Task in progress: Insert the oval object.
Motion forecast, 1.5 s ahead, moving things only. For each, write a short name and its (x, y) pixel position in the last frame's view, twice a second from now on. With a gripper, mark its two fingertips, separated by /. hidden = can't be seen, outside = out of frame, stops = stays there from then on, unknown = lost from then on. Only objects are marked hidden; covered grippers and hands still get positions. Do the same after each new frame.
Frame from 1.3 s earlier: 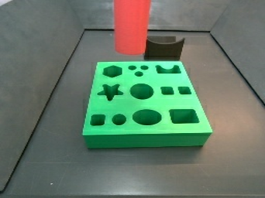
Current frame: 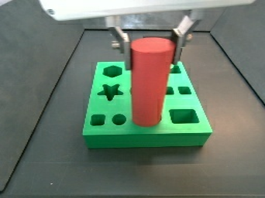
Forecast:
red oval peg: (150, 80) (152, 78) (150, 82) (147, 87)
robot gripper: (129, 69)/(175, 63) (132, 65)/(176, 60) (130, 71)/(172, 67) (127, 79)/(169, 73)

